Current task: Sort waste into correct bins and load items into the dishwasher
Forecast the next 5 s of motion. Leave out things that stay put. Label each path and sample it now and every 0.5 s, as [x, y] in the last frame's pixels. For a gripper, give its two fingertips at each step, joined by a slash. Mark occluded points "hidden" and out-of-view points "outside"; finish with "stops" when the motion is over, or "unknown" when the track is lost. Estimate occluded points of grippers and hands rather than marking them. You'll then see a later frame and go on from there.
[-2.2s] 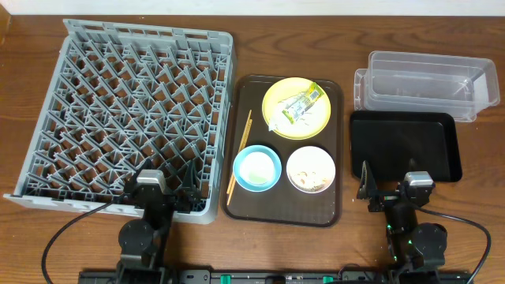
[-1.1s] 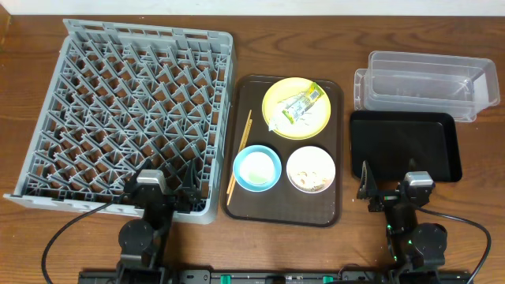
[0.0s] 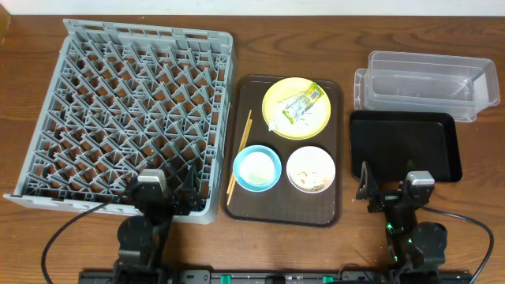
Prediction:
yellow-green snack wrapper: [304, 103] [304, 103] [304, 103] [304, 103] [304, 103] hidden [352, 55] hidden hidden hidden [417, 85]
crumpled white napkin: [294, 113] [294, 113] [294, 113] [294, 113] [295, 114] [315, 105] [366, 83] [408, 84] [403, 89] stops
left gripper: [145, 164]/[193, 165] [130, 164]/[186, 169] [138, 181]/[186, 181] stops
right gripper: [365, 162]/[411, 161] [361, 142]/[404, 139] [339, 98]/[368, 97] [310, 92]/[333, 99] [293, 112]/[315, 108] [317, 98]/[323, 96] [369, 78]/[375, 76] [398, 86]/[407, 83] [363, 112]/[382, 108] [320, 149]/[342, 139] [291, 180]/[308, 166]

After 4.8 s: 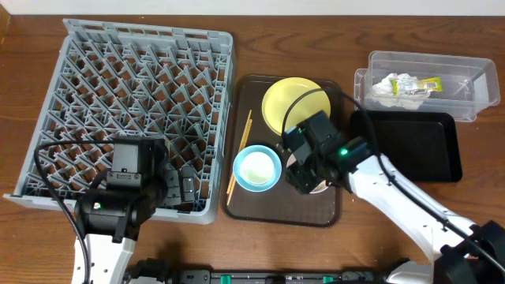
pale pink bowl: [311, 169] [311, 169] [313, 169] [336, 140] [366, 132] [373, 133] [384, 130] [394, 128] [404, 127] [353, 104] [306, 101]
rice and food scraps: [311, 172] hidden hidden hidden [380, 140] [377, 147] [379, 153] [386, 149] [393, 146] stops
right gripper: [292, 175]/[311, 160] [290, 187]/[303, 174] [295, 182]/[300, 177] [319, 152]/[323, 147] [355, 126]/[358, 129] [373, 120]/[376, 125] [391, 117]/[393, 122] [403, 115]/[404, 121] [414, 113]/[415, 119] [347, 105]/[350, 110] [291, 114]/[295, 112]

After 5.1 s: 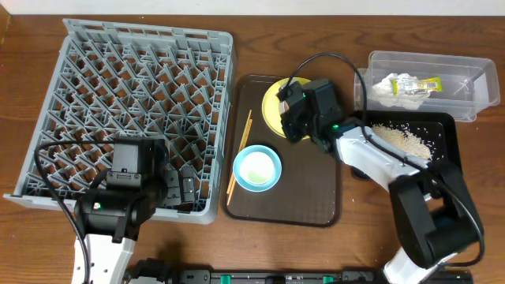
white cup: [257, 167] [257, 167] [258, 171] [258, 159] [259, 135] [258, 120] [258, 120] [259, 122] [256, 118] [233, 117] [161, 147]
left gripper: [138, 181]/[186, 181] [138, 181]/[186, 181] [138, 181]/[186, 181] [172, 165]/[206, 166] [228, 137]/[240, 140] [265, 122]/[262, 124] [270, 125]/[267, 123] [270, 123]/[267, 124] [266, 118]/[263, 119] [244, 118]/[240, 121] [170, 145]/[163, 155]
right gripper: [285, 118]/[290, 115] [279, 138]/[292, 136] [273, 160]/[282, 163] [270, 152]/[274, 157] [272, 129]/[274, 133] [273, 114]/[275, 118] [273, 114]/[274, 118] [272, 117]/[274, 121] [273, 116]/[277, 118] [279, 119]/[285, 118] [308, 136]/[313, 131]

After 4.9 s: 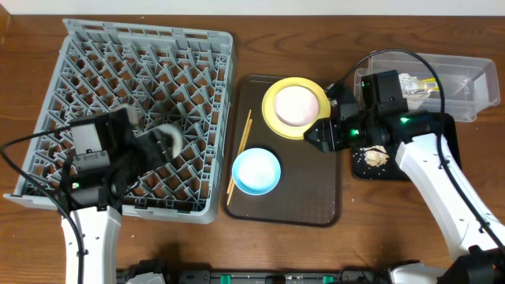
white cup: [164, 142] [148, 168] [149, 167] [150, 166] [151, 166] [151, 166] hidden [151, 166] stops
light blue bowl: [256, 171] [256, 171] [256, 171] [256, 171] [256, 171] [239, 148] [201, 114] [174, 107] [159, 113] [156, 119] [156, 119]
left gripper: [173, 140]/[168, 150] [160, 161]/[145, 177] [200, 162]/[200, 179] [240, 163]/[254, 180] [268, 167]/[281, 180] [255, 148]/[257, 153] [213, 113]/[210, 118] [179, 100]/[176, 106] [140, 96]/[139, 108] [163, 94]/[164, 111] [229, 91]/[233, 110]
right gripper: [305, 136]/[309, 131] [324, 136]/[328, 132] [340, 135]/[344, 130] [356, 133]/[360, 127] [365, 133]/[370, 126] [364, 133]/[369, 126] [363, 133]/[368, 127] [363, 134]/[368, 127] [363, 135]/[368, 129] [368, 139]/[372, 130] [375, 144]/[378, 132]

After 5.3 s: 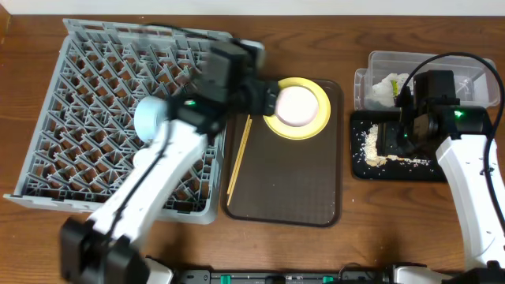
pale pink bowl: [296, 106] [296, 106] [292, 106] [278, 97] [259, 75] [222, 73] [191, 72] [183, 79] [183, 89] stops
left gripper: [268, 88]/[275, 109] [289, 113]/[308, 131] [292, 118]/[303, 130] [285, 112]/[290, 117] [265, 92]/[268, 96] [229, 75]/[229, 80] [196, 62]/[193, 66] [178, 62]/[174, 70] [162, 54]/[152, 74] [185, 73]/[181, 95] [222, 115]/[235, 131]

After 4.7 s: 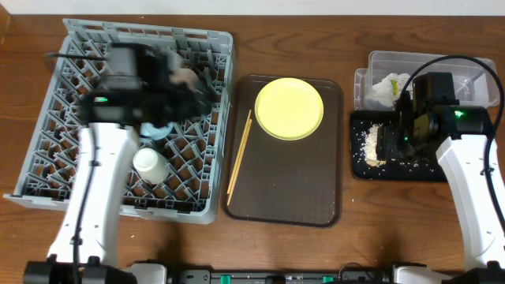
wooden chopstick: [240, 162] [240, 162] [240, 162] [240, 162] [240, 162] [242, 163] [242, 163] [243, 163] [245, 163] [251, 163] [253, 163]
left gripper: [207, 88]/[207, 110] [233, 132]/[254, 144] [242, 150]/[271, 158] [240, 151]/[267, 158] [237, 151]/[264, 158] [239, 153]/[264, 159] [239, 154]/[262, 159] [240, 155]/[263, 160] [241, 156]/[265, 161] [244, 156]/[257, 160] [249, 159]/[257, 161]

